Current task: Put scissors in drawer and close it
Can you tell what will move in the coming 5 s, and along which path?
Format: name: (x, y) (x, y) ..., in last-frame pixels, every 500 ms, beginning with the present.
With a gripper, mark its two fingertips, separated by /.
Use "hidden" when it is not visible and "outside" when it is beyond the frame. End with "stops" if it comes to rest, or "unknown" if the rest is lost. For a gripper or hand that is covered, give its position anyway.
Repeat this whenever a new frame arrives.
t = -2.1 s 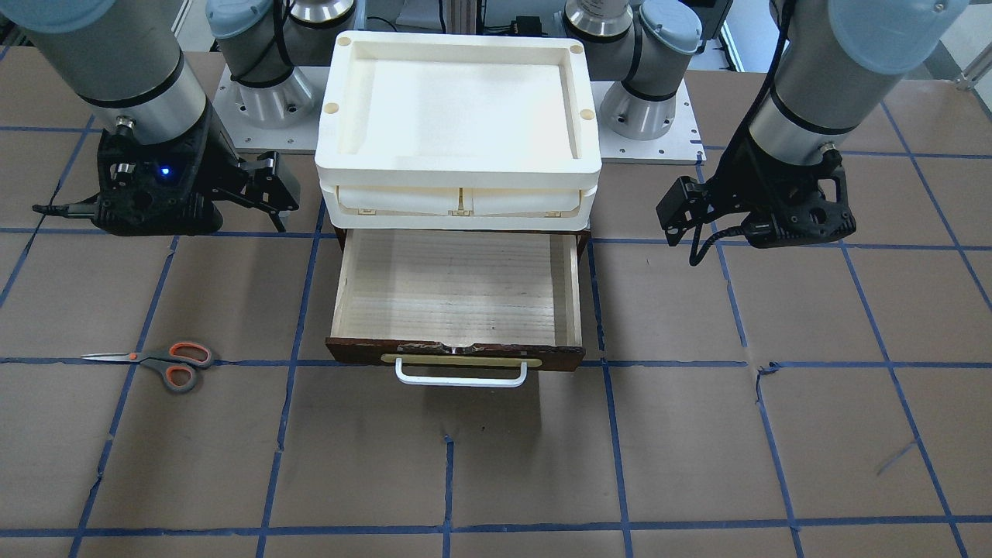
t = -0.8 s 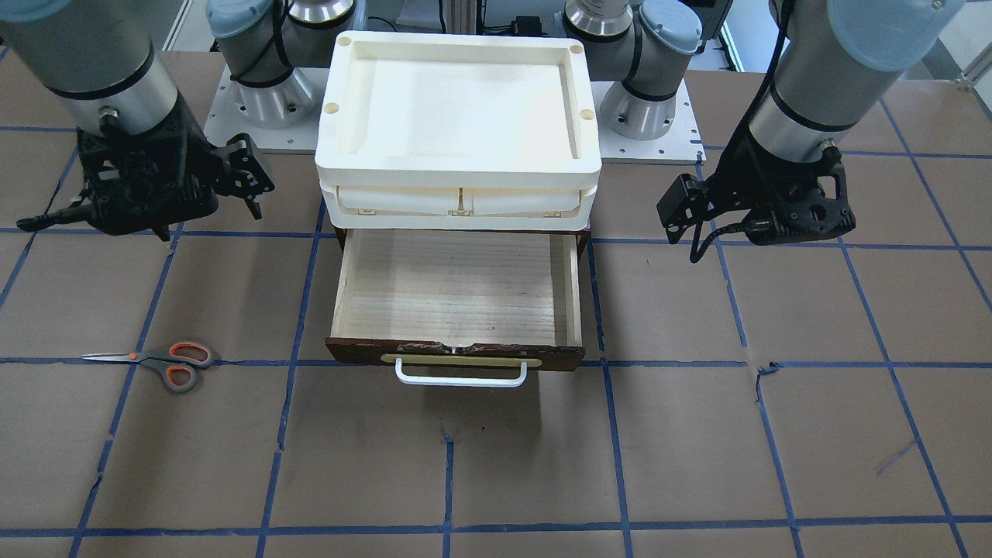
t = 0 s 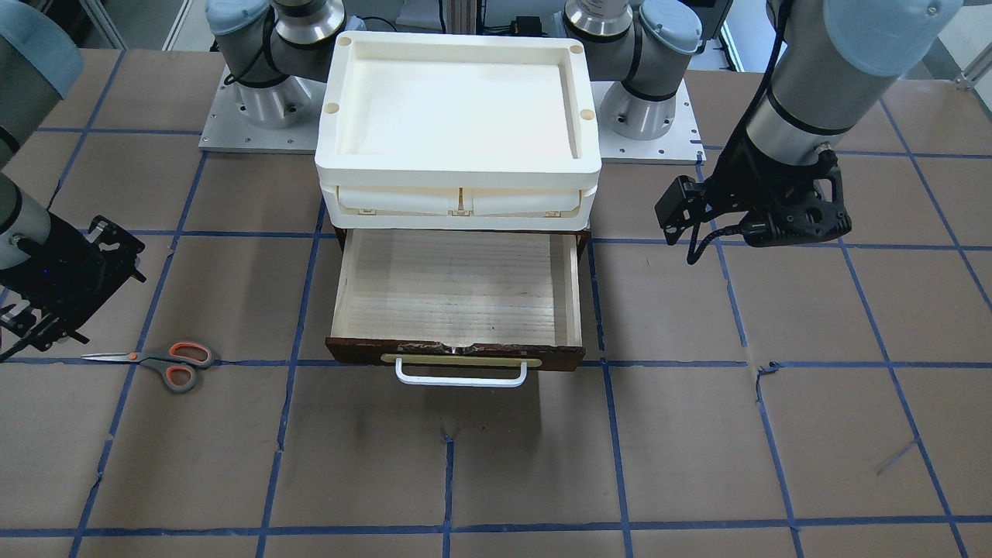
orange-handled scissors: (158, 364) (158, 364) (158, 364) (158, 364) (158, 364) (158, 364) (158, 362) (158, 360) (160, 357) (163, 354) (262, 330)
robot's right gripper: (144, 282)/(90, 337) (154, 309)/(122, 365) (147, 329)/(131, 383) (162, 329)/(149, 381) (163, 331)/(153, 381) (162, 338)/(154, 384) (161, 350)/(156, 376) (158, 354)/(154, 373) (130, 363)/(122, 383) (152, 351)/(136, 372) (294, 306)/(282, 330)

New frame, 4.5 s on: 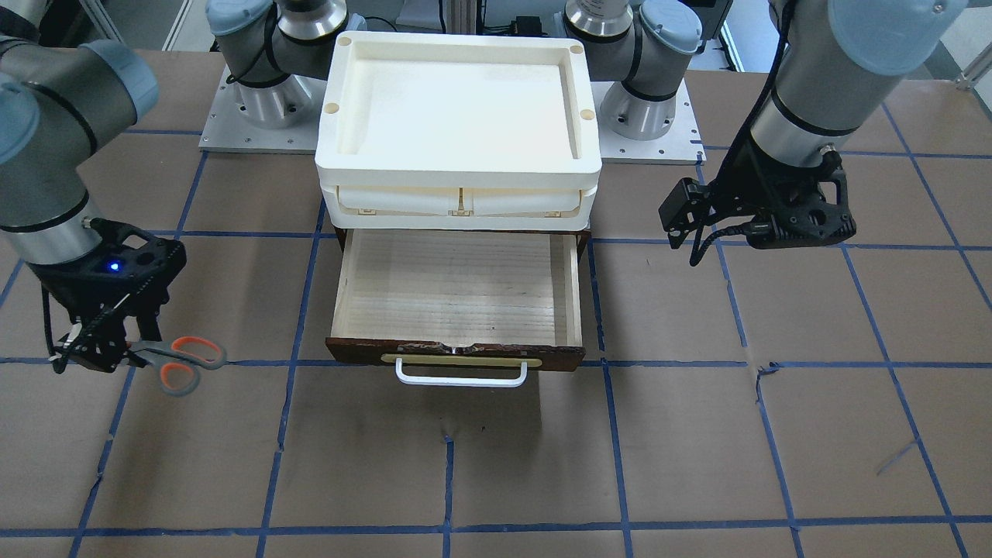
orange-handled scissors: (163, 353) (266, 329) (369, 305) (436, 293) (461, 297) (467, 301) stops
robot's right gripper: (156, 350)/(140, 371) (299, 304)/(288, 328) (404, 277)/(403, 299) (446, 277)/(447, 300) (464, 284)/(464, 306) (465, 290)/(465, 312) stops

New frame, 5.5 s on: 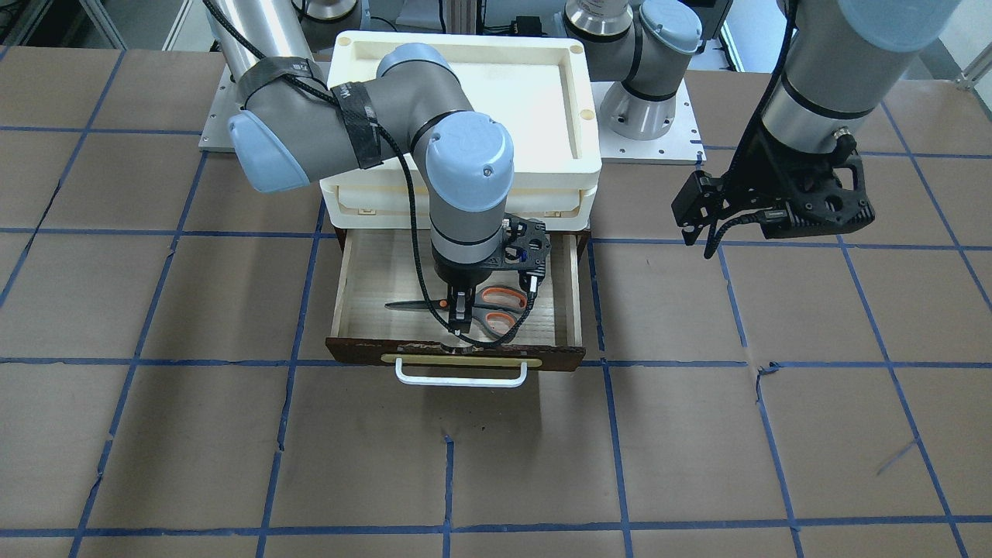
robot's left gripper: (761, 232)/(690, 239) (772, 251)/(699, 258) (751, 304)/(679, 306) (722, 385)/(657, 391) (669, 380)/(607, 389) (617, 373)/(558, 381) (618, 376)/(559, 383) (617, 376)/(558, 382) (620, 371)/(561, 378) (620, 359)/(562, 366) (619, 346)/(561, 354)
robot's right gripper: (465, 283)/(463, 321) (461, 260)/(456, 310) (373, 263)/(342, 316) (275, 241)/(205, 279) (269, 210)/(183, 223) (271, 201)/(185, 211) (273, 202)/(188, 209) (279, 198)/(195, 201) stops

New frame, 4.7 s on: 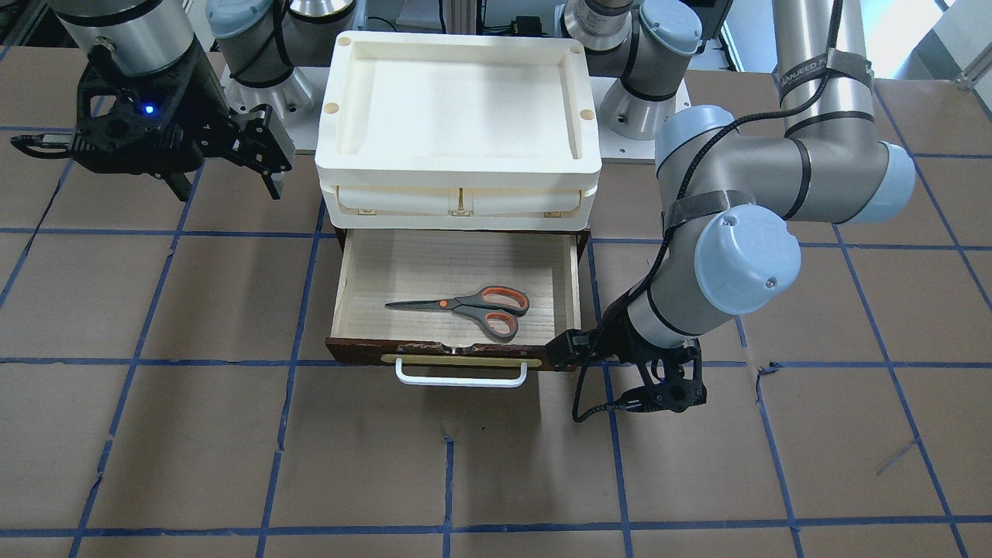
orange-handled scissors: (467, 308) (468, 303) (470, 290) (472, 275) (473, 260) (473, 249) hidden hidden hidden hidden hidden
wooden drawer with white handle: (457, 301) (460, 295) (462, 283) (464, 269) (465, 257) (465, 246) (464, 235) (463, 226) stops
robot's left gripper: (620, 355)/(561, 363) (618, 343)/(561, 351) (616, 328)/(559, 337) (615, 313)/(559, 322) (614, 290)/(558, 299) (609, 280)/(554, 291) (605, 263)/(551, 276) (599, 247)/(545, 262) (597, 243)/(544, 258) (604, 283)/(549, 295) (665, 335)/(601, 345)

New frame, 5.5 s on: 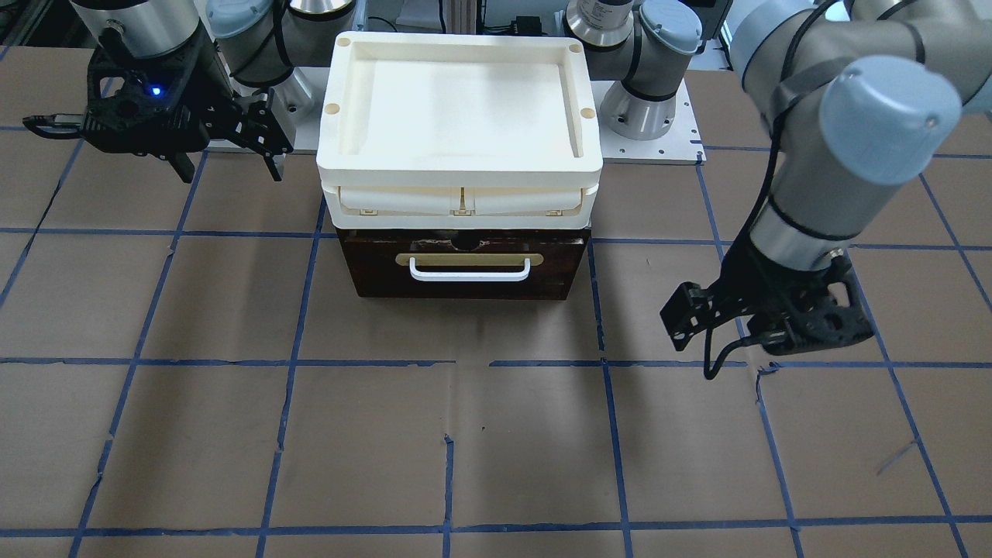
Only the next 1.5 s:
robot's left gripper: (770, 313)/(699, 324) (763, 289)/(691, 298) (752, 286)/(681, 294) (747, 286)/(676, 293)

